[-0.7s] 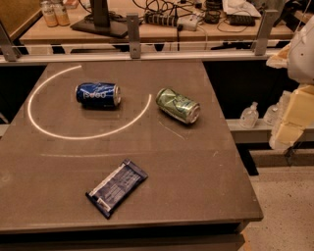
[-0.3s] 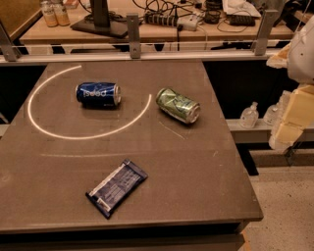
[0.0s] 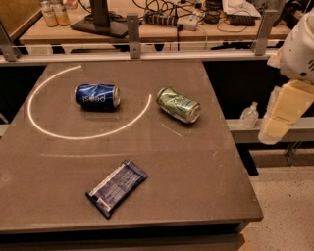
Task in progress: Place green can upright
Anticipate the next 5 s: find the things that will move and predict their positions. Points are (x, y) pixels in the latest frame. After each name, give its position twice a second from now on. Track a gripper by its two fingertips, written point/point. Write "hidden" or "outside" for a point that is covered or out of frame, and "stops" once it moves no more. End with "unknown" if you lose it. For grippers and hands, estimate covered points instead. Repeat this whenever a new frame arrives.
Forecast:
green soda can: (178, 106) (178, 106) (178, 106) (178, 106) (178, 106) (178, 106) (178, 106) (178, 107) (177, 96) (176, 85) (176, 86)
robot gripper: (266, 142)/(262, 135) (228, 128)/(227, 121) (196, 122)/(202, 110) (175, 123)/(187, 105) (165, 123)/(181, 102) (162, 121)/(179, 100) (158, 120)/(177, 99) (161, 116)/(173, 101) (159, 104)/(170, 89) (158, 92)/(166, 76) (161, 92)/(167, 73)

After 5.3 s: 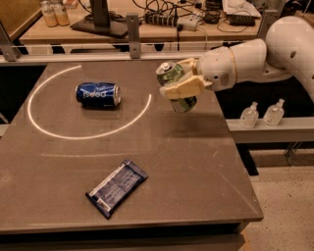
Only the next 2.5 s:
green soda can: (177, 87) (178, 93) (180, 99) (180, 103) (181, 106) (182, 107)
robot gripper: (162, 93)/(168, 71) (167, 99)/(172, 76) (169, 104)/(173, 81) (172, 111)/(170, 87) (183, 124)/(170, 83) (192, 134)/(173, 76)

